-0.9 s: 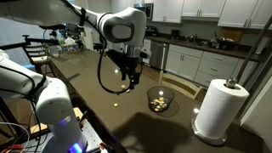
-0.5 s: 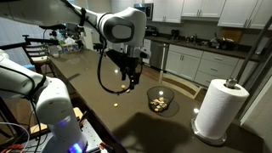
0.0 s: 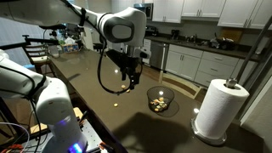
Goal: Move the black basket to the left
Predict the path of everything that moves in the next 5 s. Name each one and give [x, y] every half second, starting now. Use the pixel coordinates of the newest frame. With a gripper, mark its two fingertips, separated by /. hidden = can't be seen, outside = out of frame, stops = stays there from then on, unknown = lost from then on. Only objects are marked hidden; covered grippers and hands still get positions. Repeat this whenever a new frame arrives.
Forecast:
black wire mesh basket: [160, 99] [160, 99] [160, 99] [160, 99] [160, 99] [161, 99] [161, 99] [162, 97] [160, 91] [153, 86] [145, 84]
gripper: [132, 89]/[124, 81] [139, 86]/[130, 79] [144, 84]/[134, 79] [151, 86]/[139, 82] [154, 92]/[143, 87] [155, 98]/[145, 94] [154, 97]/[150, 96] [154, 96]/[154, 96] [152, 91]/[152, 91] [144, 87]/[144, 87] [137, 86]/[136, 86]

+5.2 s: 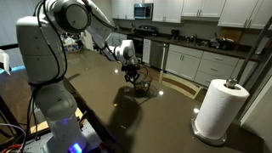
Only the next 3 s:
gripper: [134, 85]/[134, 85] [131, 85]/[130, 85] [133, 83]/[132, 83] [134, 82]/[134, 82] [135, 81]/[132, 82] [138, 80]/[129, 80] [139, 76]/[129, 77]

